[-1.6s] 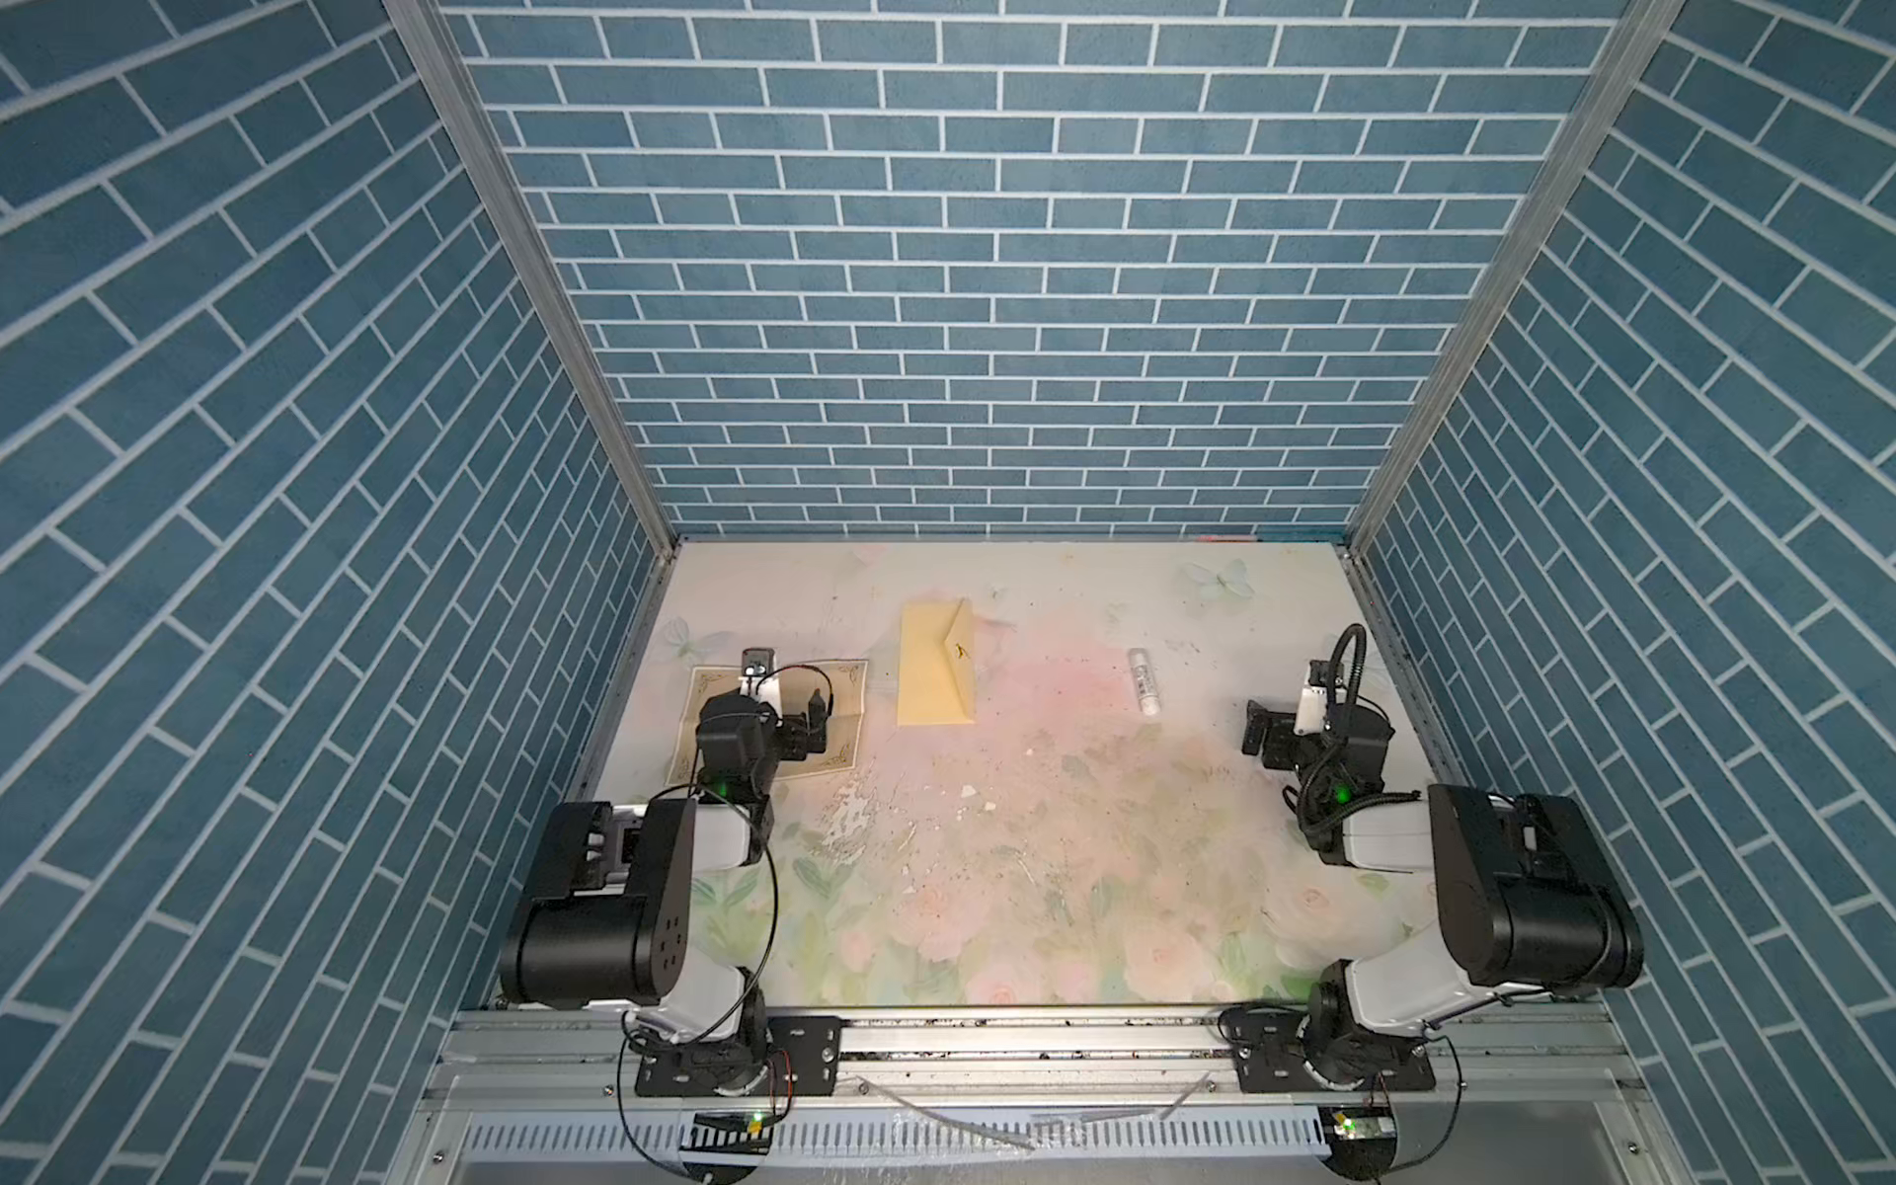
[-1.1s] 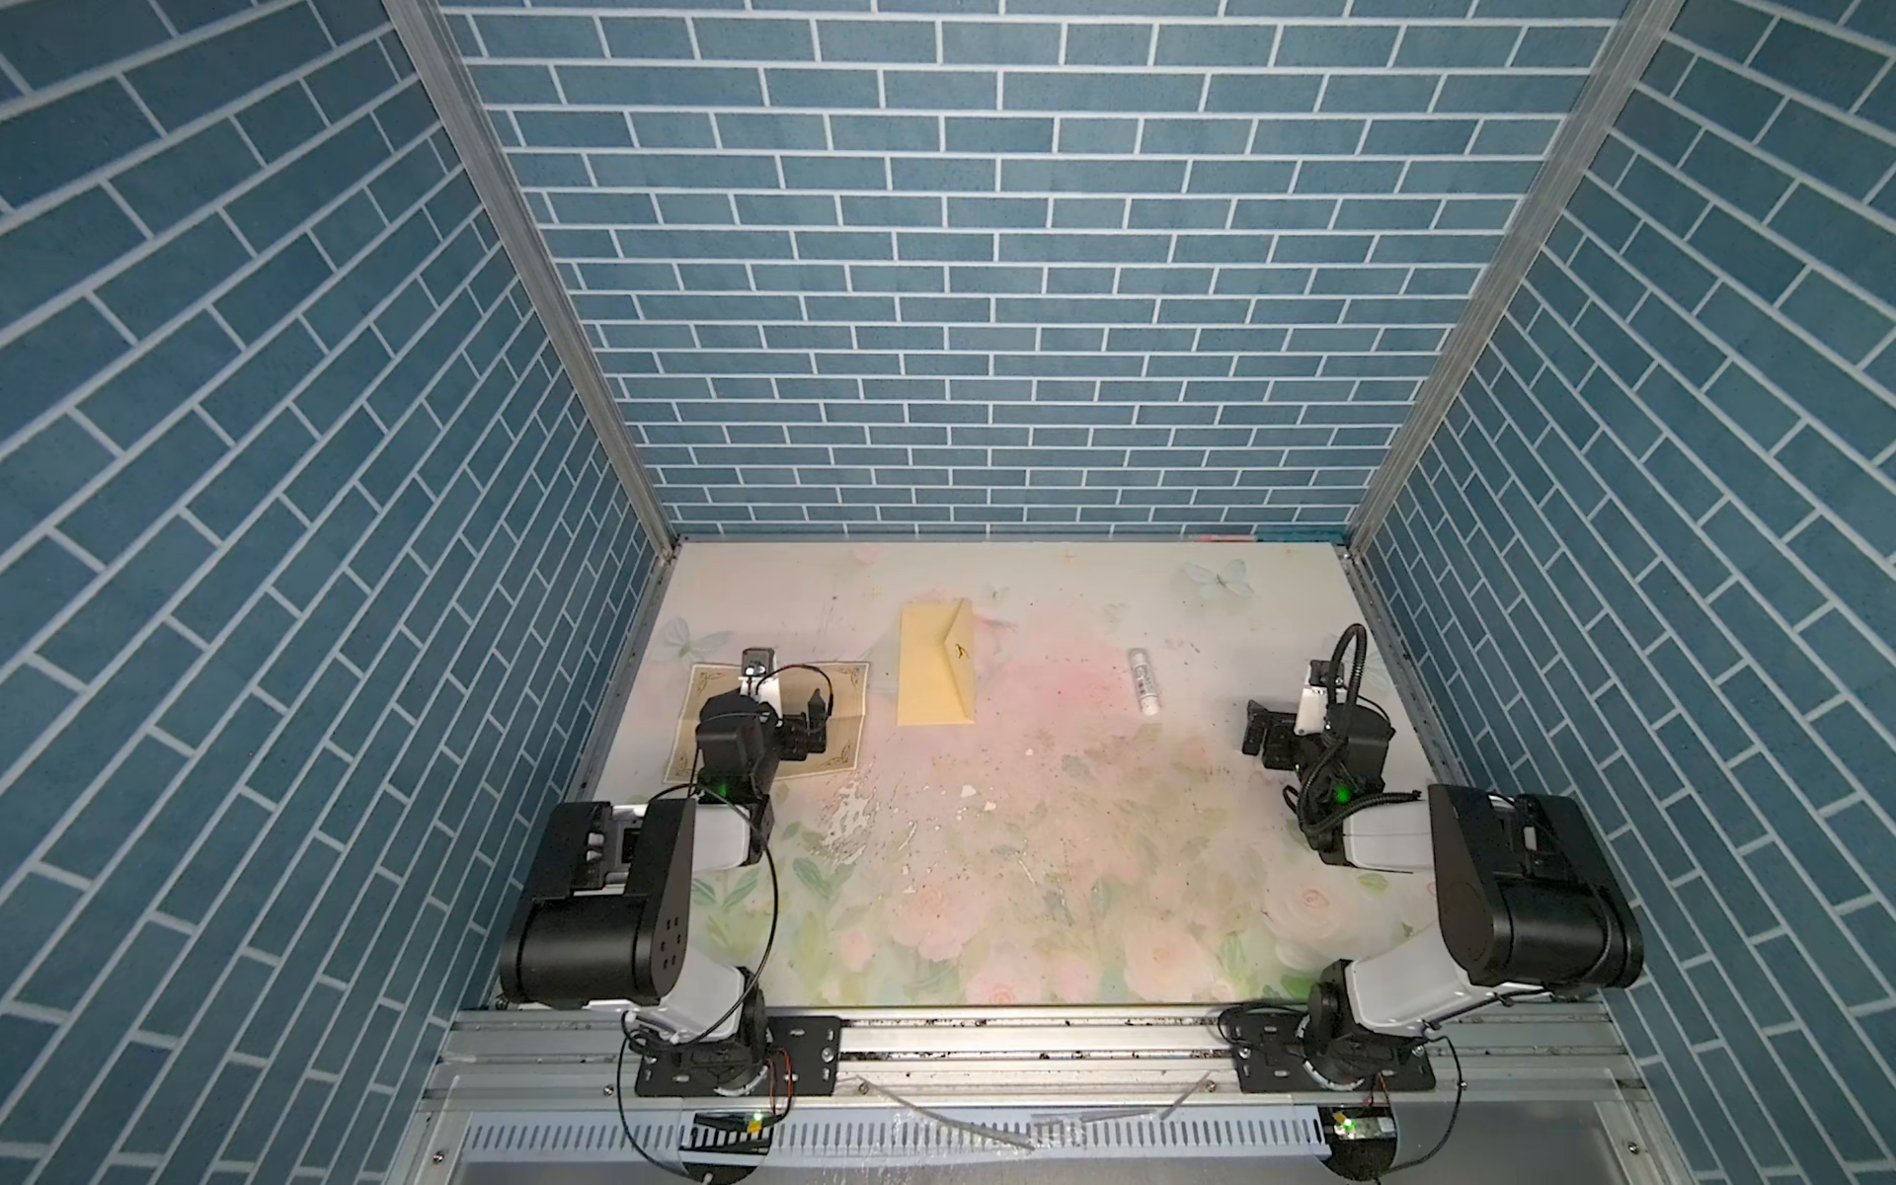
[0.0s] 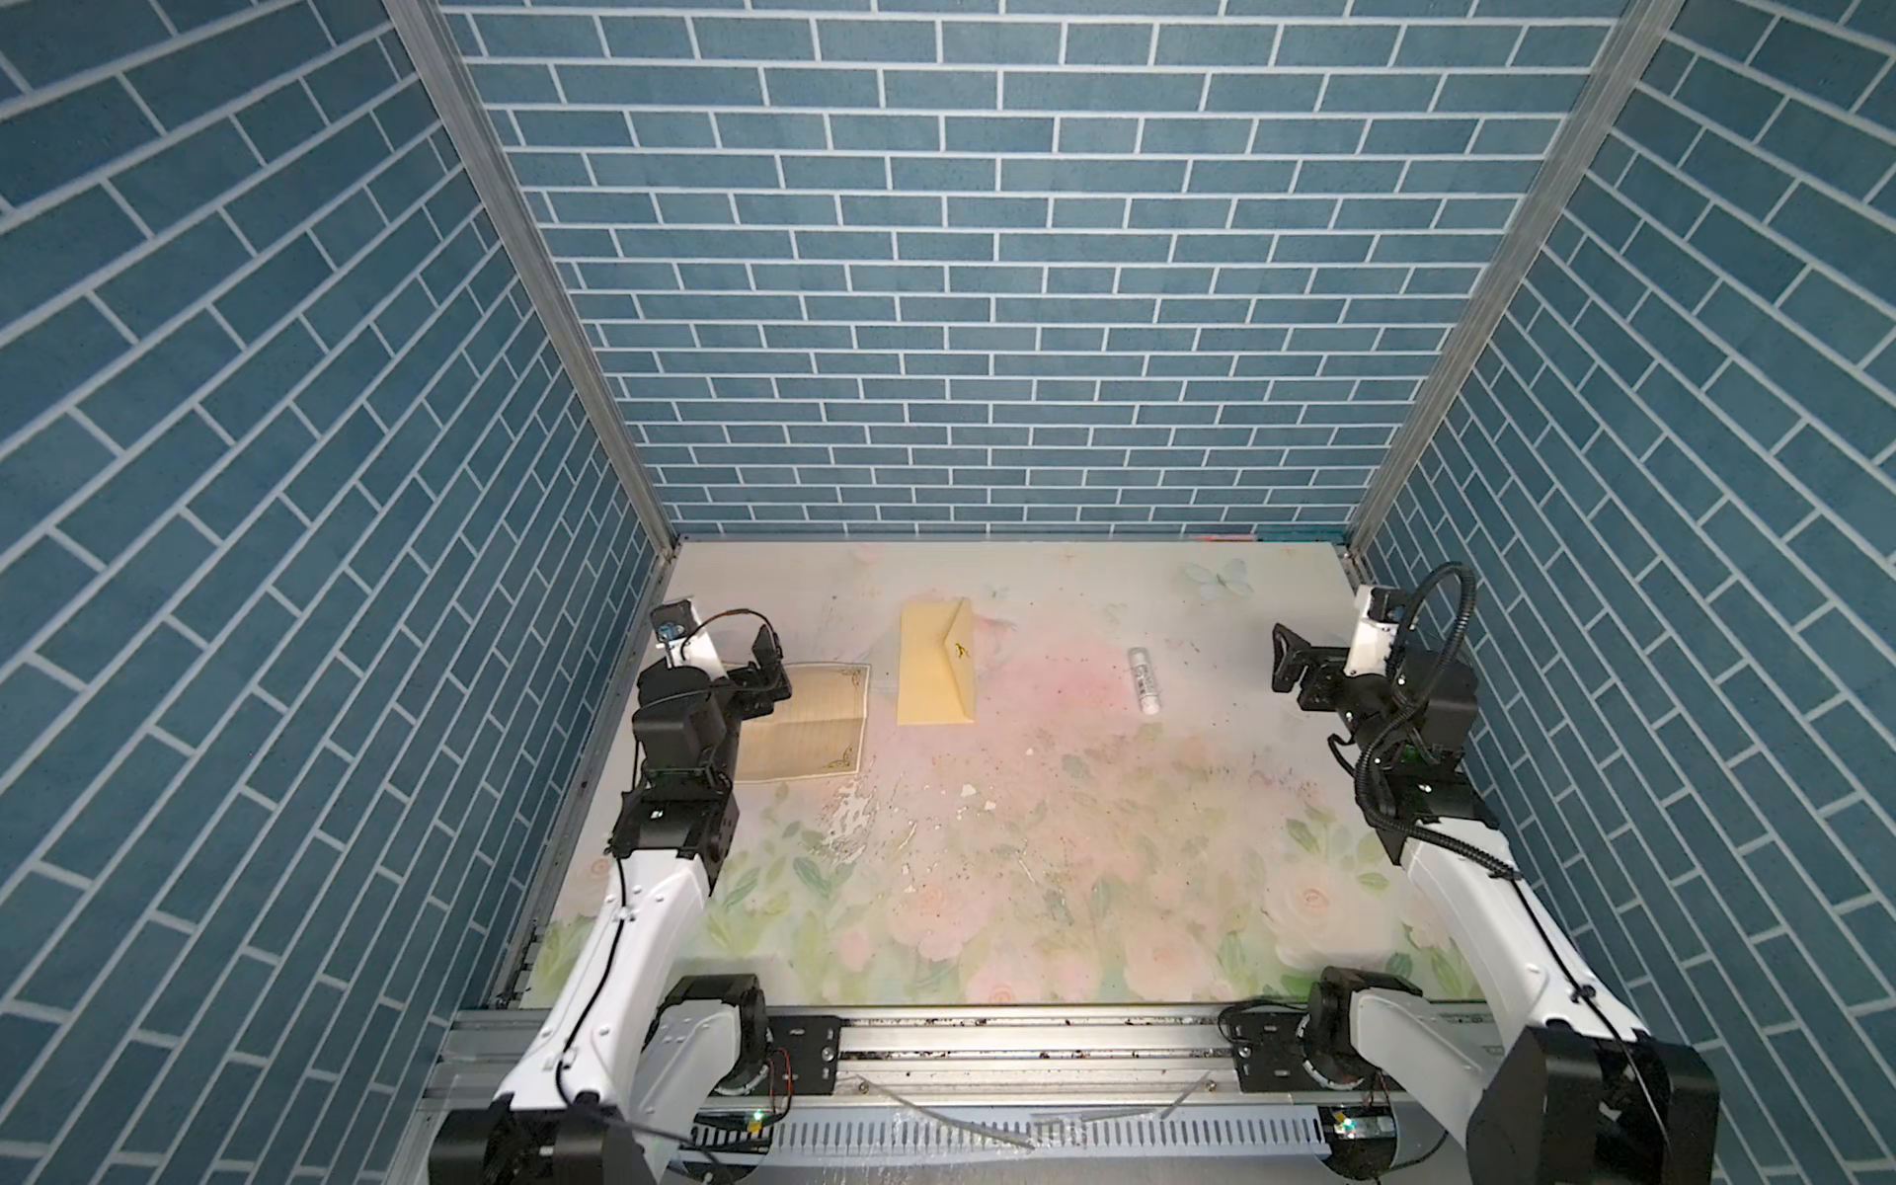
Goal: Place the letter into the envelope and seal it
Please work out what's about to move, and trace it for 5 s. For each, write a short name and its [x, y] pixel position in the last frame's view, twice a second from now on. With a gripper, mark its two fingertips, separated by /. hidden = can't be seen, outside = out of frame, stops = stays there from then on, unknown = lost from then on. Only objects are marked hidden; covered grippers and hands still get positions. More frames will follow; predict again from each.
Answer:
cream paper letter: [770, 720] [770, 720] [770, 720] [770, 720] [770, 720] [769, 719] [763, 711] [790, 682] [888, 619] [987, 646] [1051, 693]
robot's left gripper: [690, 648]/[768, 631] [806, 683]/[876, 697] [837, 721]/[892, 749] [837, 732]/[879, 762] [837, 733]/[869, 761] [830, 728]/[853, 747] [833, 730]/[835, 731] [835, 688]/[836, 688] [877, 620]/[879, 622] [948, 655]/[950, 658] [978, 678]/[979, 680]
robot's right gripper: [1278, 628]/[1354, 632] [1252, 658]/[1318, 660] [1242, 662]/[1304, 666] [1237, 657]/[1296, 660] [1233, 659]/[1290, 661] [1229, 663]/[1285, 665] [1228, 665]/[1283, 667] [1212, 667]/[1265, 663] [1141, 660]/[1183, 631] [1106, 666]/[1132, 615] [1102, 687]/[1110, 646]

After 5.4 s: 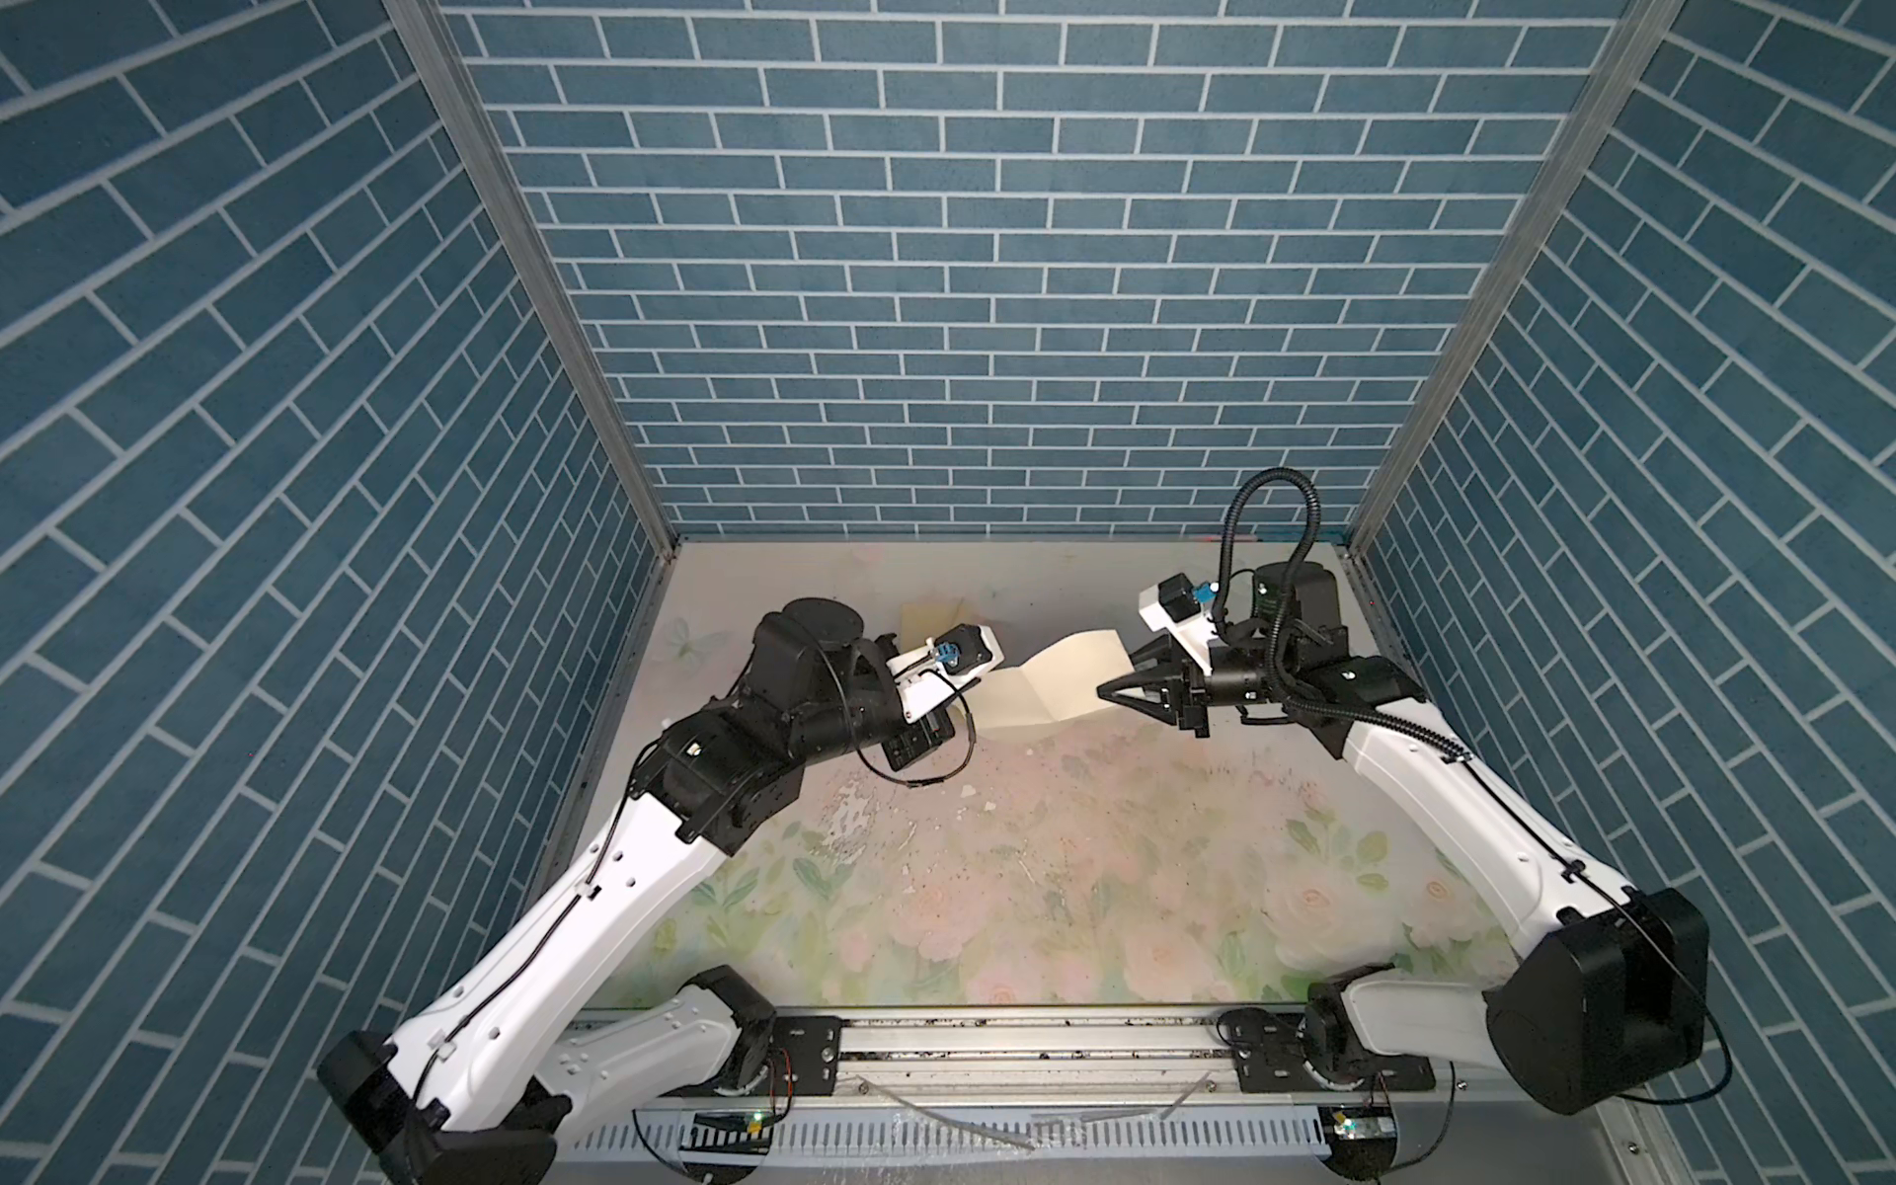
cream paper letter: [1046, 681] [1055, 670] [1067, 629] [1072, 643] [1077, 643] [1066, 669] [1047, 712] [1034, 747] [1034, 744] [1039, 744] [1052, 749]
robot's left gripper: [977, 679]/[978, 681] [966, 665]/[987, 705] [945, 675]/[998, 741] [957, 671]/[1007, 737] [994, 682]/[1017, 733] [1005, 707]/[1006, 709] [994, 724]/[995, 726] stops
robot's right gripper: [1098, 692]/[1099, 678] [1104, 685]/[1104, 684] [1130, 643]/[1130, 641] [1139, 654]/[1139, 652] [1141, 653]/[1141, 652] [1139, 649]/[1139, 647] [1157, 647]/[1173, 616] [1112, 704]/[1126, 646] [1034, 737]/[1042, 684] [1024, 738]/[1026, 708] [1024, 726]/[1024, 724]

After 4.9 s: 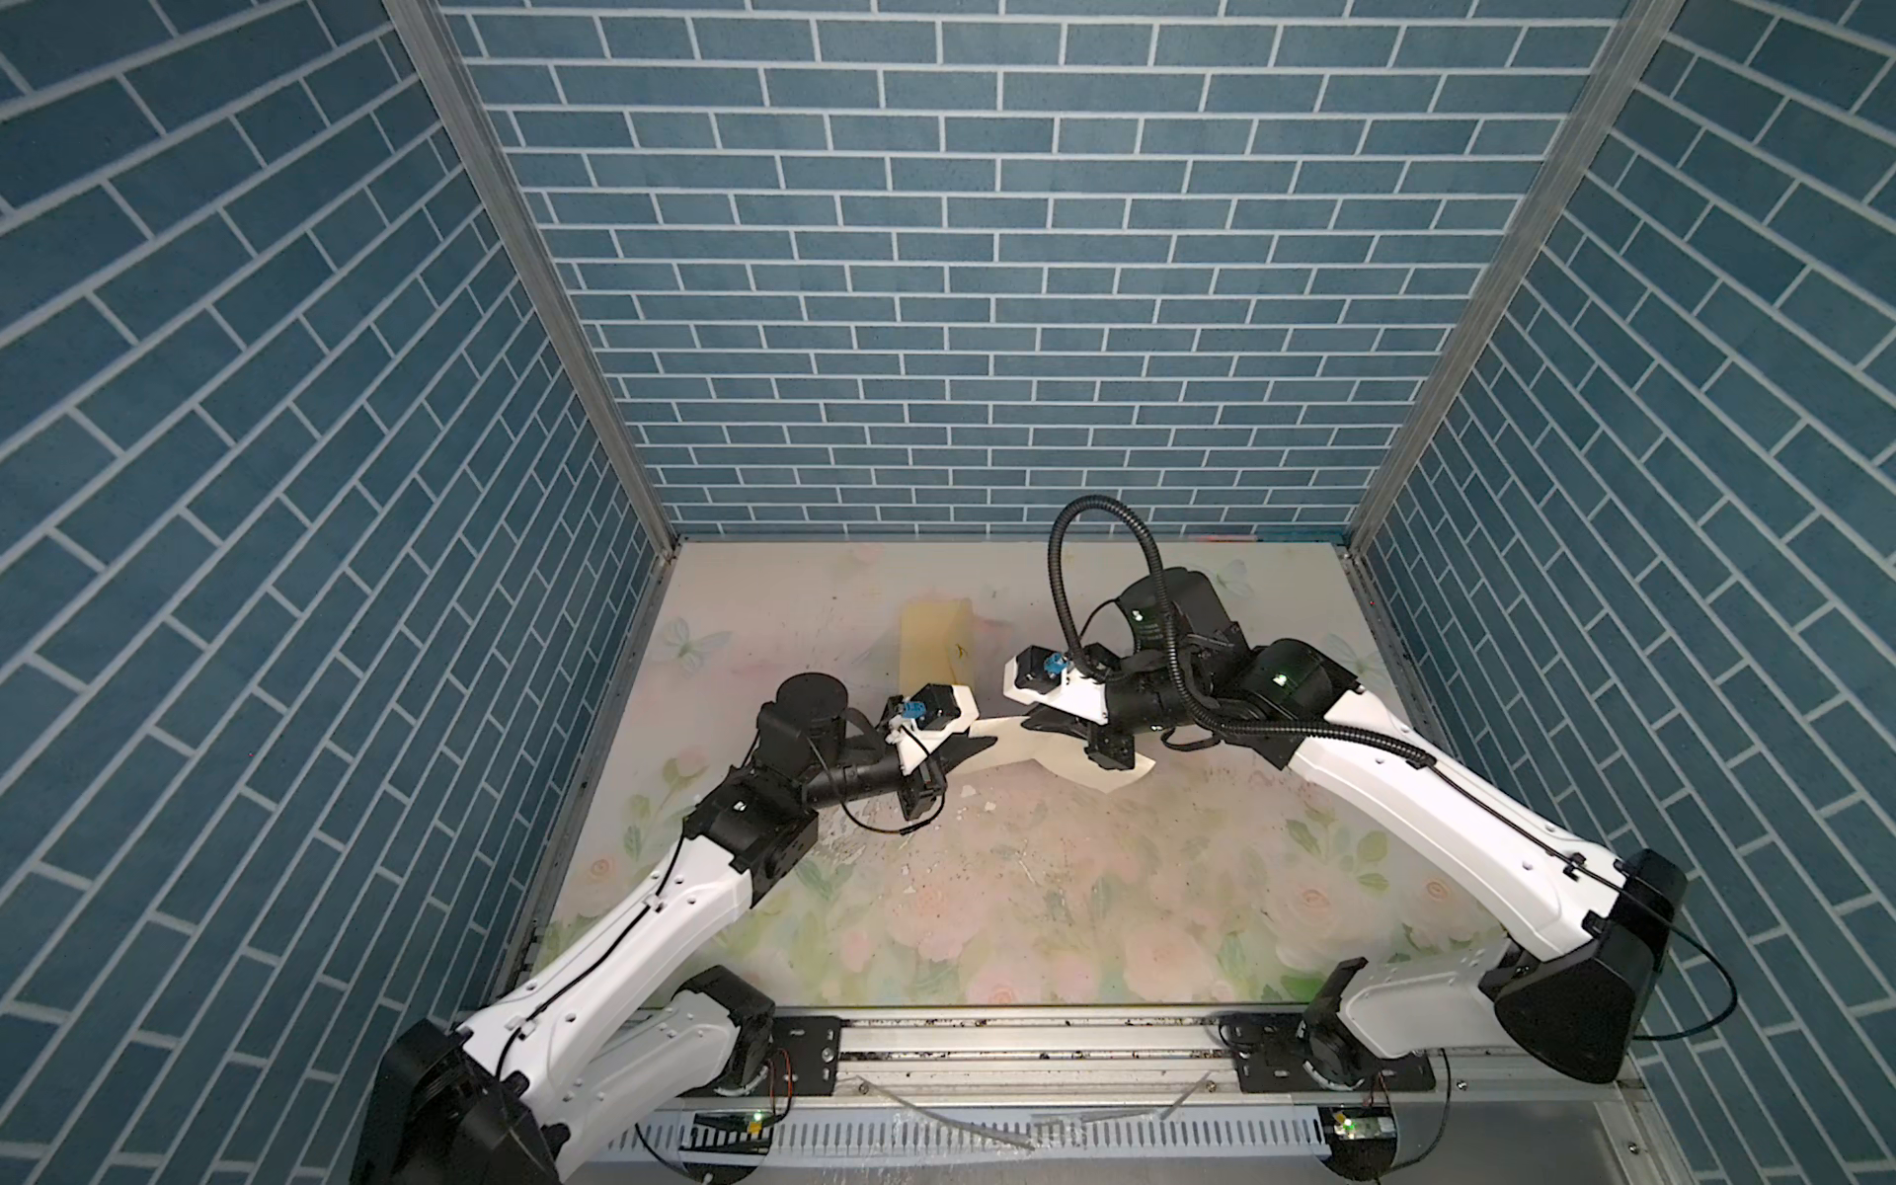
robot's left gripper: [994, 738]/[995, 740] [971, 717]/[988, 756] [964, 696]/[995, 753] [987, 715]/[995, 733] [990, 728]/[991, 731] [983, 729]/[984, 732] [976, 724]/[977, 726] [972, 723]/[973, 725] [971, 722]/[972, 724] [964, 714]/[978, 743] [969, 693]/[990, 744]
robot's right gripper: [1024, 726]/[1024, 724] [1033, 735]/[1033, 733] [1030, 744]/[1030, 742] [1024, 749]/[1024, 747] [1024, 740]/[1024, 738] [1041, 725]/[1041, 719] [1063, 722]/[1064, 721] [1074, 719]/[1074, 718] [1083, 727]/[1083, 725] [1093, 706]/[1093, 704] [1085, 706]/[1086, 704]

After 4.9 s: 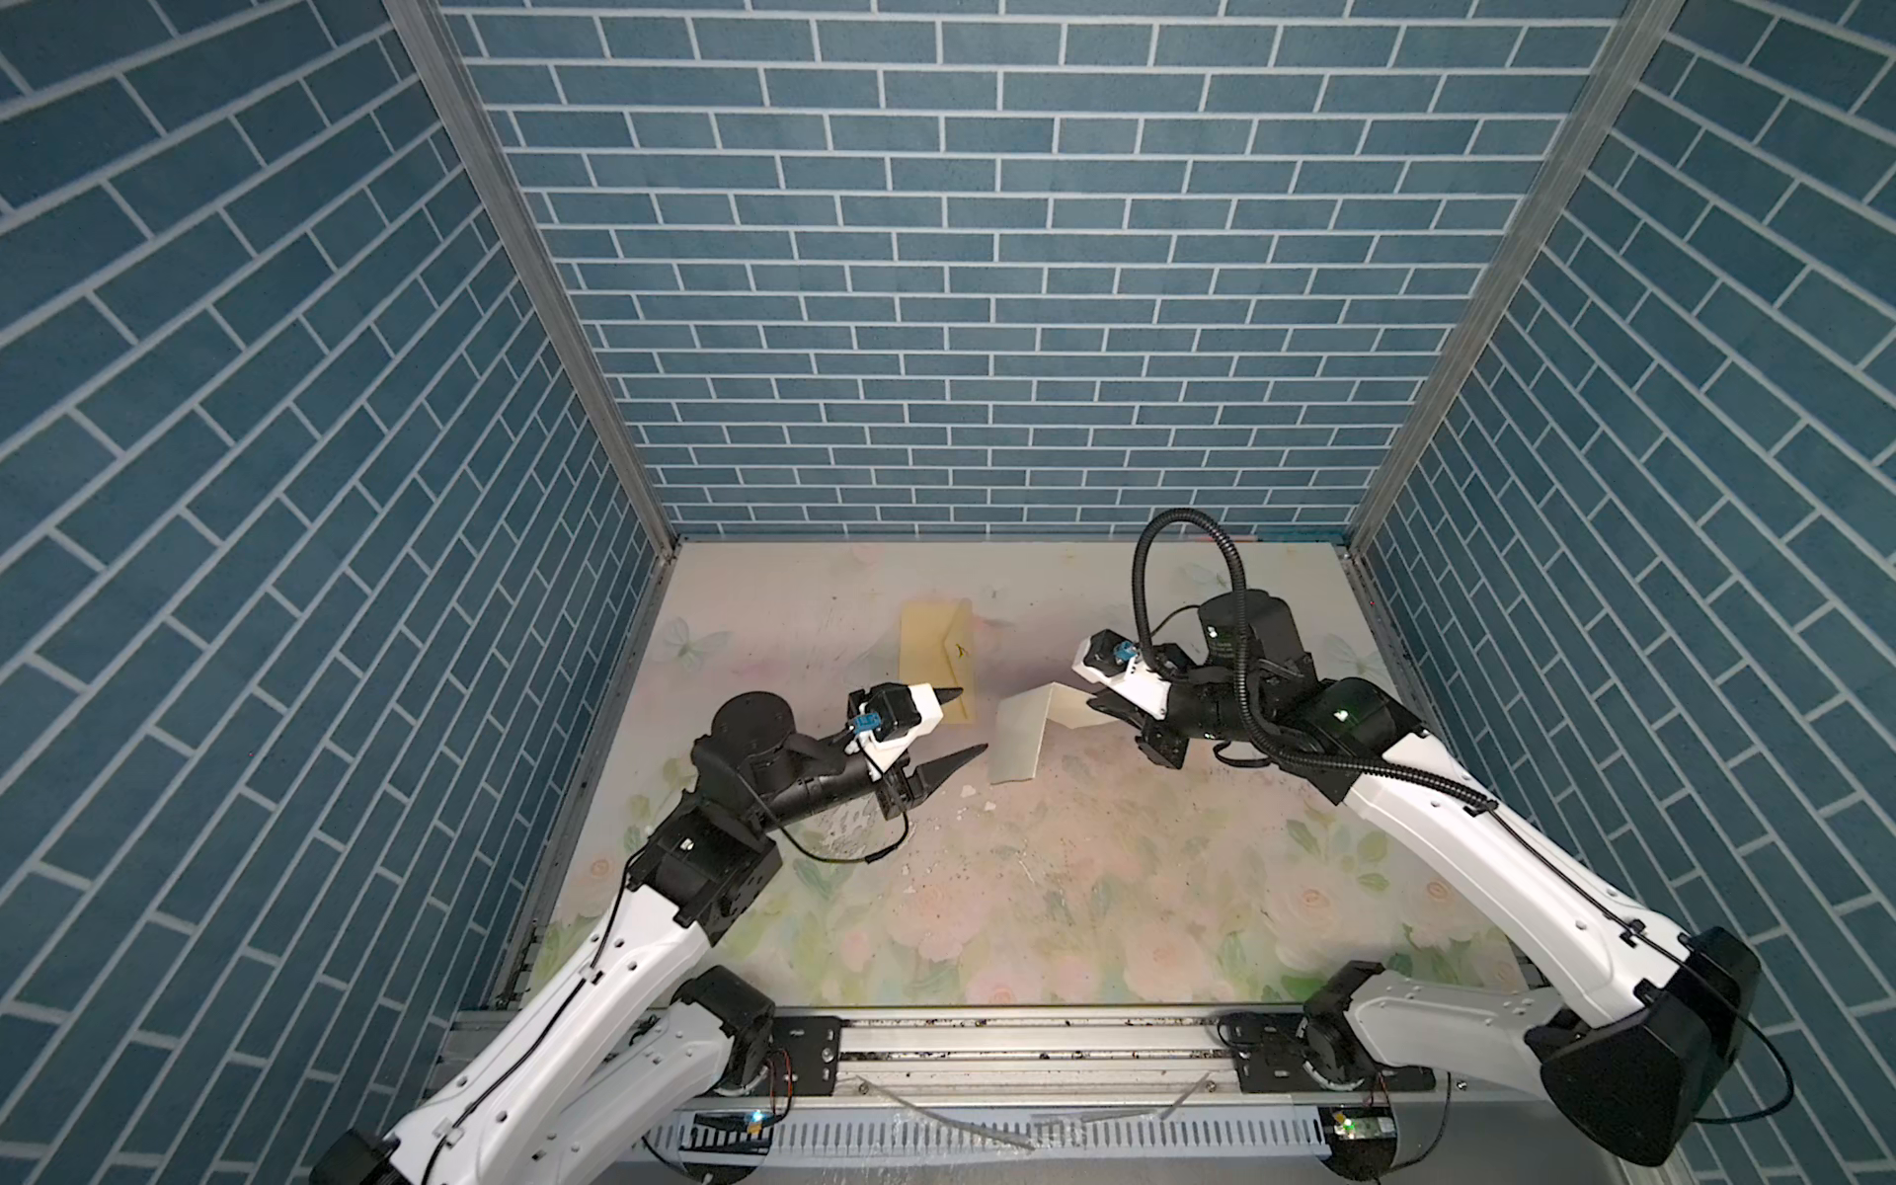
cream paper letter: [1049, 726] [1028, 751] [1007, 776] [1006, 777] [1008, 774] [1010, 771] [1010, 769] [1010, 767] [1014, 766] stops
robot's left gripper: [964, 693]/[986, 745] [994, 701]/[1010, 748] [1004, 718]/[1012, 747] [1008, 731]/[1011, 741] stops
robot's right gripper: [1090, 704]/[1090, 702] [1057, 730]/[1057, 728] [1042, 749]/[1042, 747] [1037, 755]/[1037, 753] [1038, 757]/[1039, 746] [1079, 746]/[1090, 694] [1039, 752]/[1042, 711] [1024, 754]/[1025, 725] [1018, 742]/[1018, 737] stops

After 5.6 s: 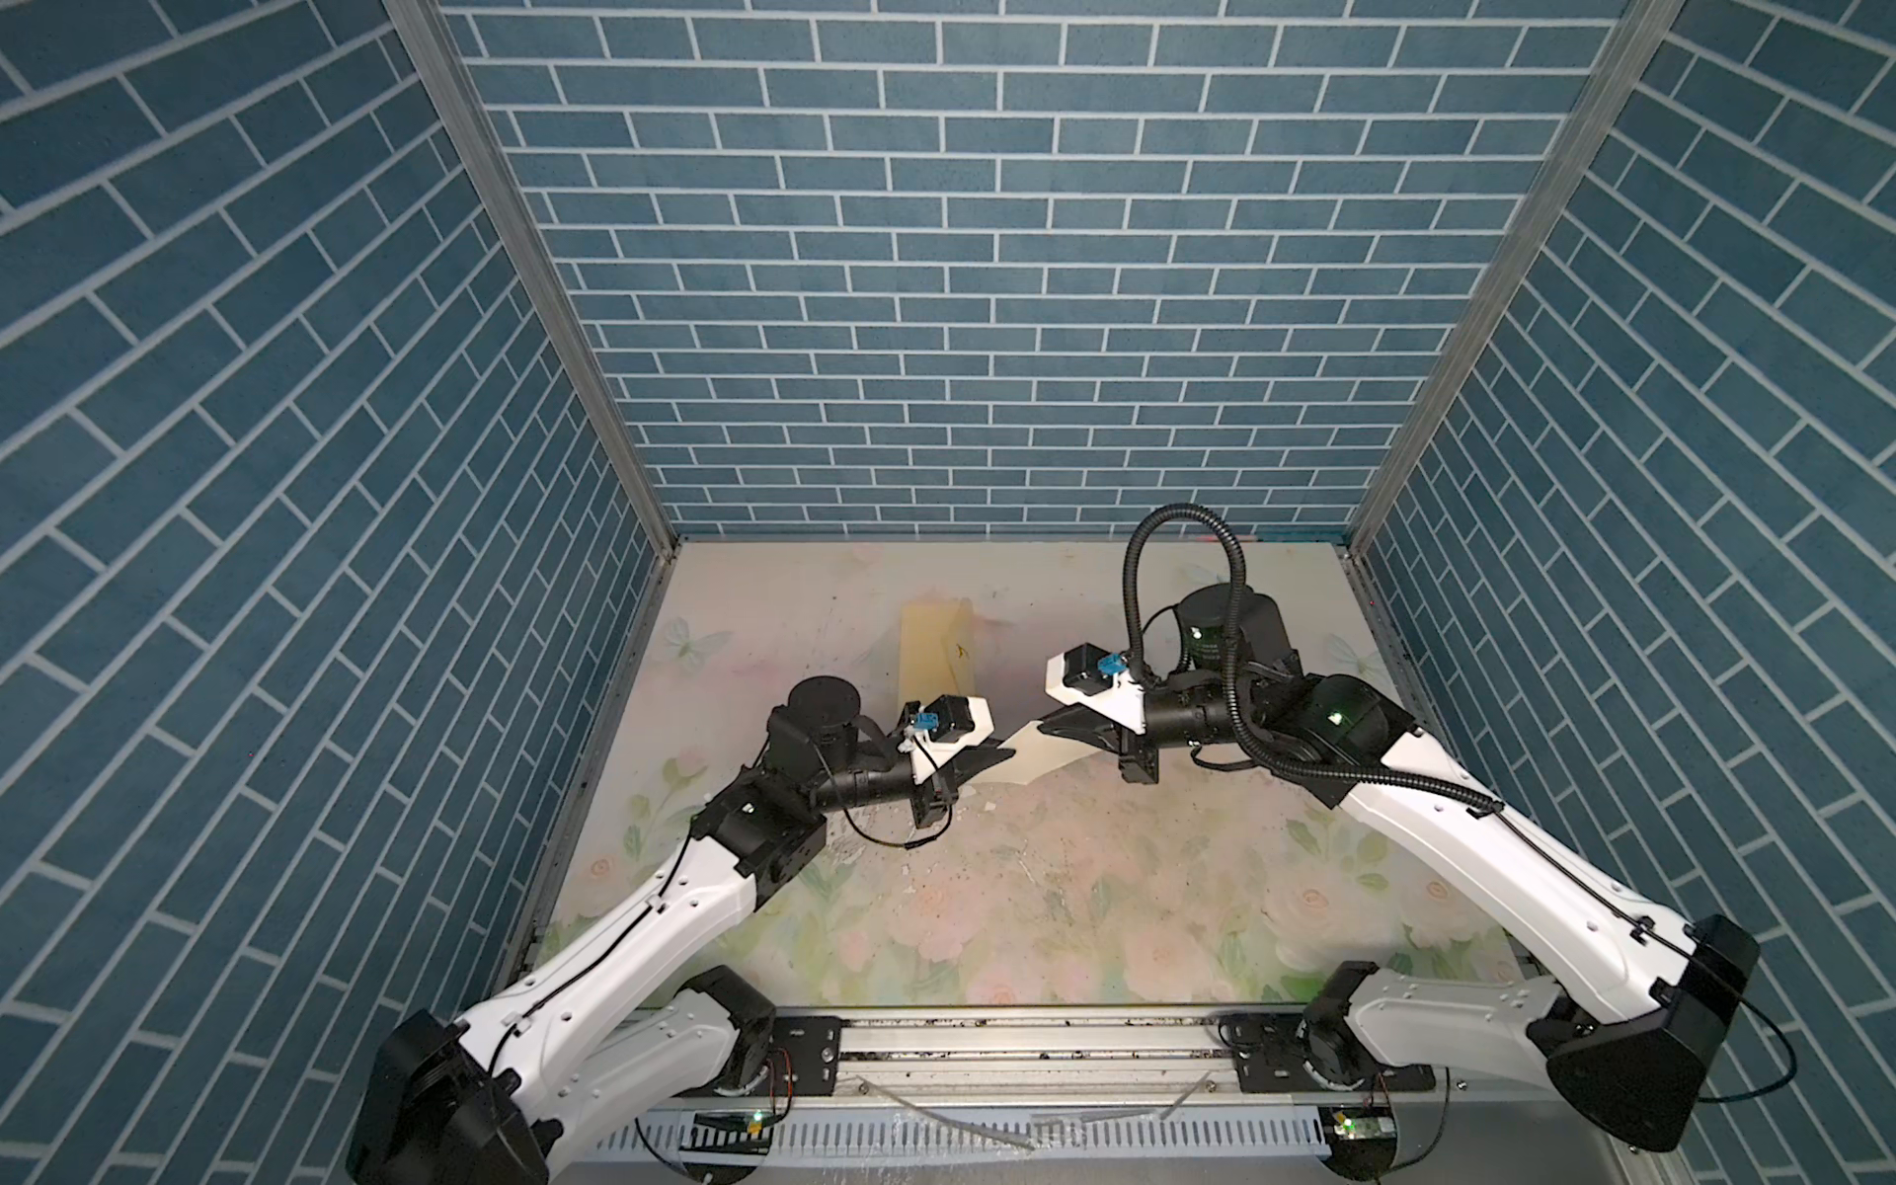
cream paper letter: [1037, 752] [1049, 755] [1070, 741] [1075, 732] [1075, 732] [1068, 739] [1055, 757] [1042, 750] [952, 680] hidden hidden
robot's left gripper: [1012, 748]/[1014, 754] [1014, 750]/[1015, 753] [1010, 753]/[1011, 755] [1007, 755]/[1009, 761] [1005, 754]/[1006, 757] [998, 742]/[1007, 767] [1007, 715]/[1021, 755] [1024, 738]/[1025, 741] [945, 683]/[947, 684] [813, 668]/[815, 668] [791, 681]/[793, 680]
robot's right gripper: [1042, 726]/[1042, 725] [1056, 726]/[1056, 724] [1082, 710]/[1082, 708] [1089, 707]/[1089, 705] [1088, 708]/[1088, 706] [1087, 712]/[1087, 710] [1060, 731]/[1060, 729] [1045, 733]/[1046, 731] [1035, 688]/[1058, 640] [993, 638]/[1041, 604] [950, 654]/[999, 624]

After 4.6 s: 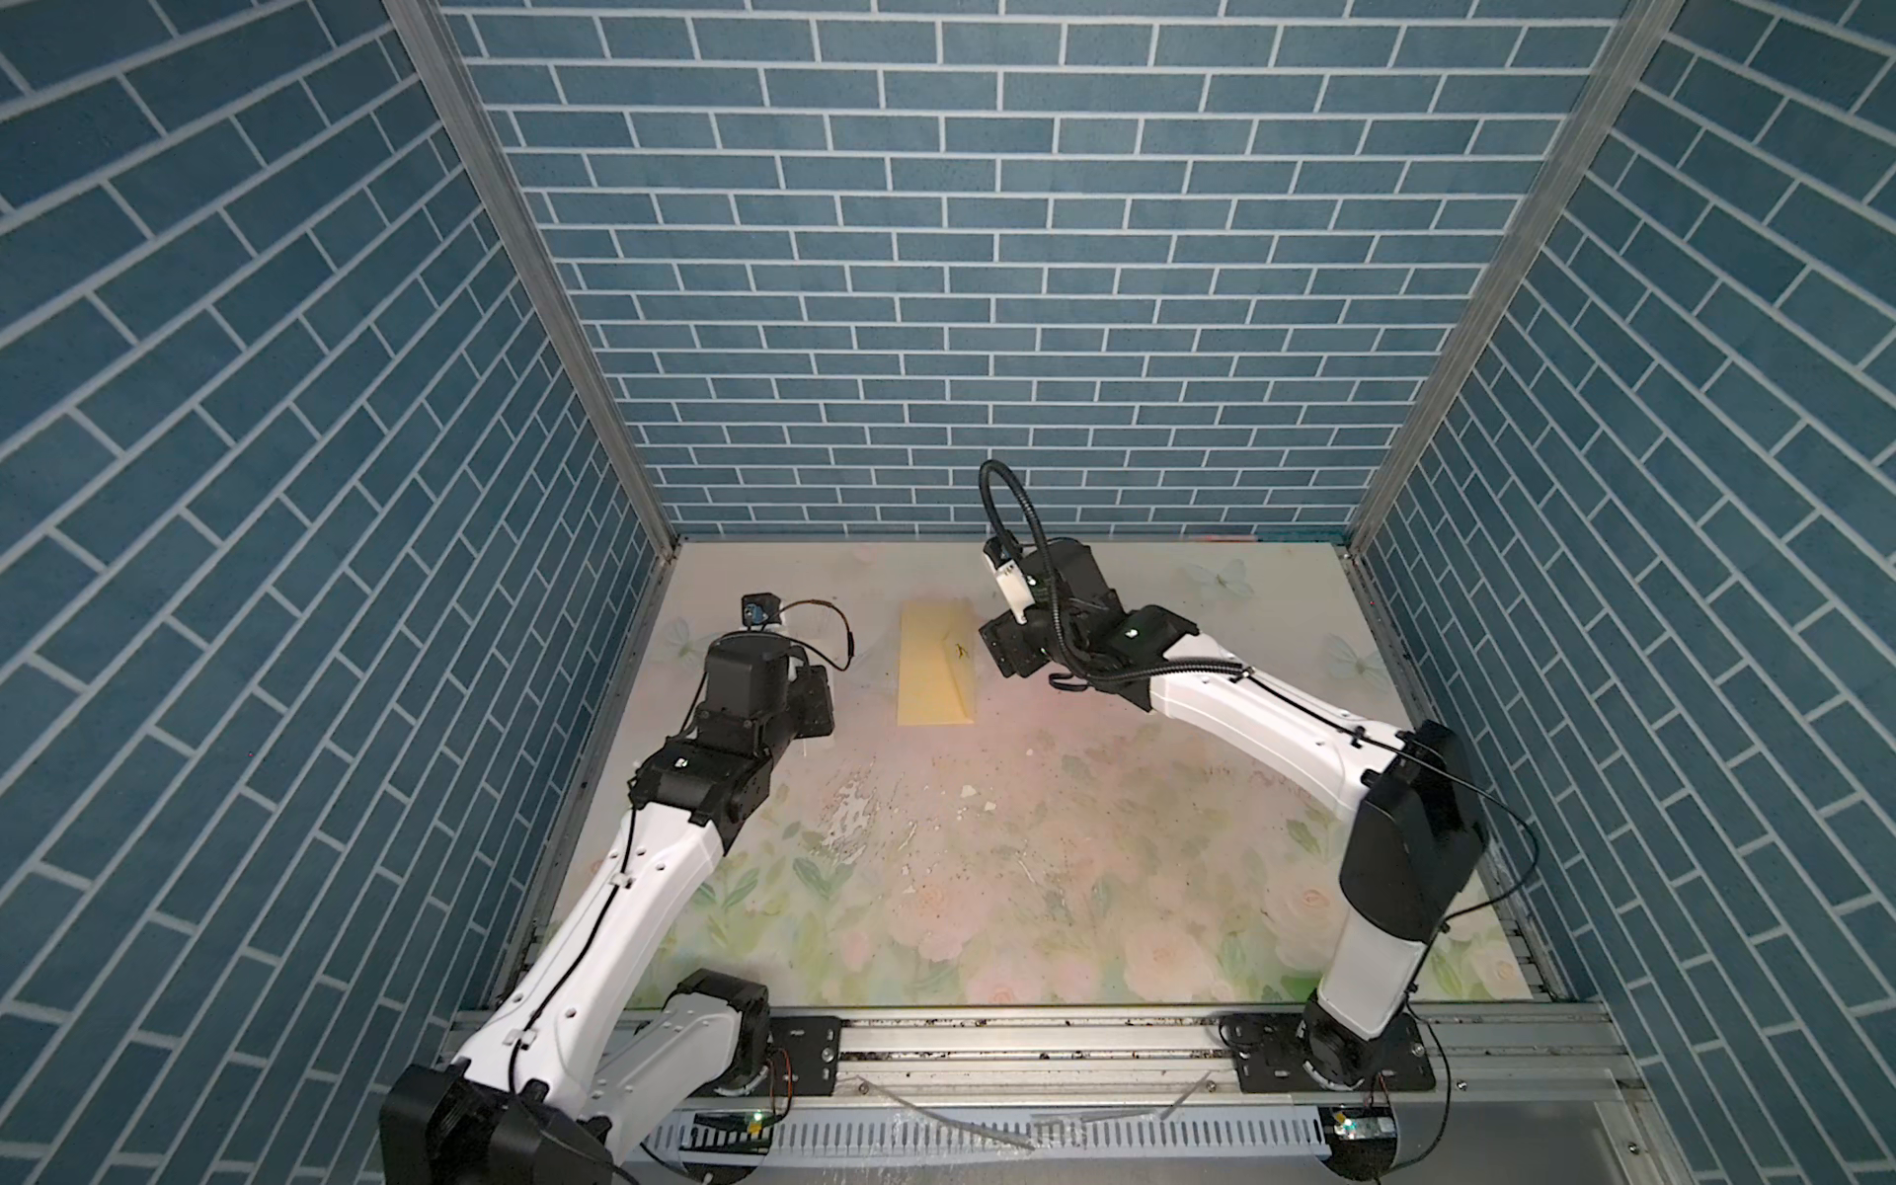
cream paper letter: hidden hidden hidden hidden hidden [831, 695] [894, 681] [964, 713] [991, 732] [989, 743] [987, 753]
yellow envelope: [936, 661] [938, 661] [939, 661] [943, 659] [949, 656] [971, 632] [1002, 691] [1019, 743] [1023, 766] stops
robot's left gripper: [803, 675]/[805, 675] [791, 682]/[793, 681] [791, 684]/[793, 684] [792, 691]/[794, 691] [796, 689]/[799, 689] [813, 674]/[815, 674] [874, 657]/[876, 657] [964, 683]/[966, 684] [977, 722]/[979, 722] [965, 733]/[967, 733] [963, 735]/[965, 736]
robot's right gripper: [982, 632]/[1032, 600] [946, 663]/[994, 633] [946, 666]/[983, 643] [966, 663]/[980, 653] [975, 660]/[976, 659] [996, 612]/[998, 612] [1047, 683]/[1048, 683] [1068, 749]/[1070, 749] [1065, 771]/[1066, 771] [1047, 759]/[1079, 761] [1056, 739]/[1092, 739]

